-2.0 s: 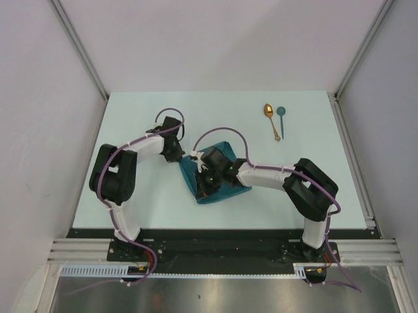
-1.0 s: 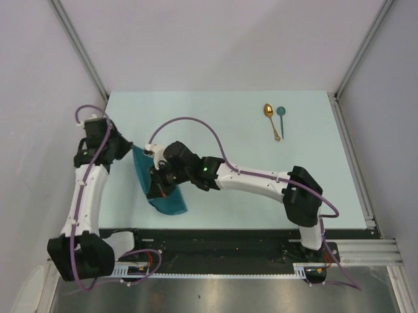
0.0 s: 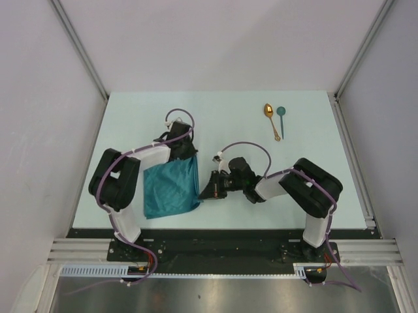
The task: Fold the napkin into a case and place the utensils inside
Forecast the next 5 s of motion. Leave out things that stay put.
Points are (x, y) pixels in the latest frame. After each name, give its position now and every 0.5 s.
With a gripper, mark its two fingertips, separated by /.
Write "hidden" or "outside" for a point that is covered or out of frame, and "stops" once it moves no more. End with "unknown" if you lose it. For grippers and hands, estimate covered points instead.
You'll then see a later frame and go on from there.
teal cloth napkin: (172, 186) (186, 183) (192, 183) stops
robot's left gripper: (195, 153)/(195, 153) (213, 153)/(213, 153) (213, 139)/(226, 136) (214, 179)/(216, 178) (218, 193)/(218, 193) (215, 196)/(225, 197) (213, 205)/(218, 206) (217, 205)/(217, 205) (215, 205)/(223, 207) (194, 180)/(204, 180) (171, 172)/(181, 170)
robot's right gripper: (198, 199)/(198, 199) (214, 200)/(214, 200) (224, 205)/(232, 204) (225, 178)/(228, 178) (218, 168)/(218, 168) (225, 181)/(229, 182) (220, 206)/(223, 206) (220, 205)/(220, 205) (221, 205)/(222, 206) (216, 202)/(223, 204) (218, 205)/(219, 206)

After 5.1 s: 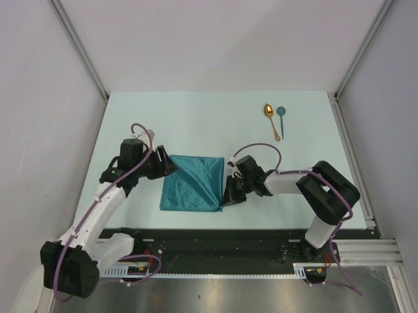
teal cloth napkin: (193, 184) (197, 182) (197, 182) (197, 182) (197, 182) (197, 182) (199, 182) (202, 183) (204, 183) (208, 184) (209, 184)
robot's left gripper: (167, 170)/(178, 168) (161, 157)/(173, 150) (156, 160)/(164, 154) (125, 162)/(132, 151) (121, 162)/(128, 149) (120, 161)/(127, 148) (132, 165)/(141, 154) (155, 167)/(165, 157) (173, 169)/(180, 162) (187, 158)/(187, 158) (197, 161)/(197, 161)
robot's right gripper: (221, 205)/(221, 205) (225, 198)/(226, 198) (197, 177)/(213, 172) (167, 181)/(182, 177) (165, 181)/(177, 179) (171, 185)/(176, 184) (175, 184)/(175, 184) (181, 181)/(181, 181) (185, 181)/(185, 181) (193, 180)/(193, 180) (200, 185)/(201, 185)

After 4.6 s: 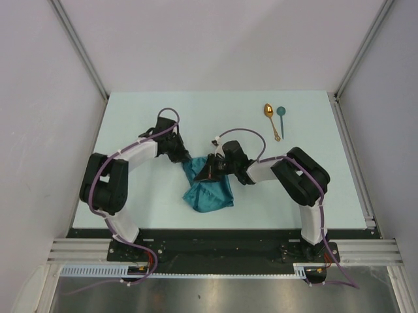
robot's left gripper: (191, 159)/(191, 159) (199, 161)/(199, 161) (203, 162)/(203, 162) (205, 164)/(205, 164) (203, 164)/(203, 164) (205, 164)/(205, 164) (208, 164)/(208, 164) (205, 164)/(205, 164) (206, 165)/(206, 165) (210, 166)/(210, 166) (210, 167)/(210, 167)
robot's right gripper: (194, 180)/(194, 180) (202, 186)/(204, 187) (207, 184)/(214, 184) (195, 182)/(196, 181) (195, 179)/(197, 178) (200, 185)/(201, 184) (207, 191)/(208, 190) (192, 183)/(198, 180) (196, 191)/(200, 188) (208, 189)/(213, 186) (196, 188)/(202, 185)

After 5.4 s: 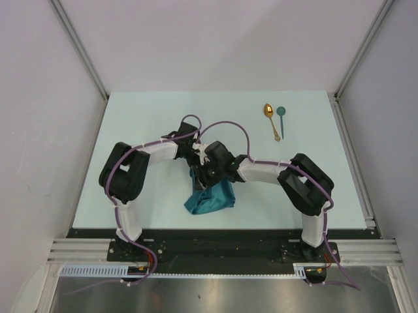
robot's right gripper: (195, 189)/(202, 184) (195, 186)/(200, 182) (208, 190)/(213, 187) (195, 188)/(202, 184) (210, 201)/(214, 198) (193, 188)/(200, 184) (206, 208)/(209, 206) (208, 196)/(219, 196) (202, 206)/(211, 211) (202, 207)/(210, 211) (209, 207)/(209, 207)

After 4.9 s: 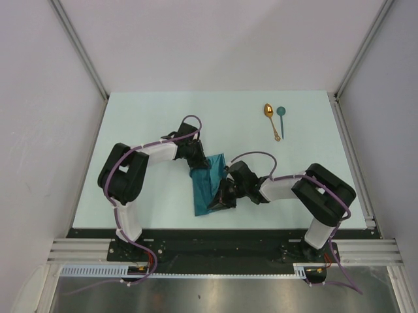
robot's left gripper: (210, 167)/(210, 167) (208, 167)/(208, 167) (206, 165)/(212, 162) (206, 157)/(207, 157) (206, 162)/(206, 162) (211, 158)/(211, 158) (210, 153)/(214, 152) (190, 162)/(192, 162) (189, 172)/(191, 171) (191, 172)/(191, 172) (190, 168)/(194, 167)
robot's right gripper: (208, 208)/(208, 208) (213, 208)/(213, 208) (214, 208)/(214, 208) (214, 206)/(214, 206) (214, 204)/(214, 204) (216, 205)/(216, 205) (216, 205)/(217, 205) (211, 189)/(220, 188) (204, 189)/(204, 189) (200, 189)/(200, 189) (202, 188)/(206, 188)

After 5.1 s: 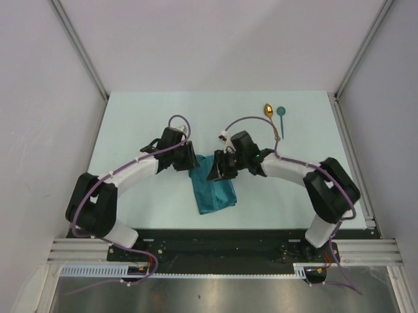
robot's left gripper: (193, 168)/(200, 166) (223, 185)/(238, 189) (236, 195)/(245, 199) (230, 197)/(240, 202) (234, 199)/(235, 200) (235, 200)/(236, 200) (221, 201)/(221, 201) (220, 201)/(220, 201) (212, 203)/(222, 207) (217, 204)/(223, 206) (220, 205)/(220, 205)
robot's right gripper: (208, 179)/(215, 179) (245, 181)/(258, 186) (255, 173)/(269, 179) (254, 176)/(268, 182) (252, 177)/(266, 183) (247, 173)/(261, 179) (232, 171)/(246, 176) (218, 173)/(230, 178) (220, 170)/(232, 176) (219, 171)/(231, 177) (217, 173)/(229, 179)

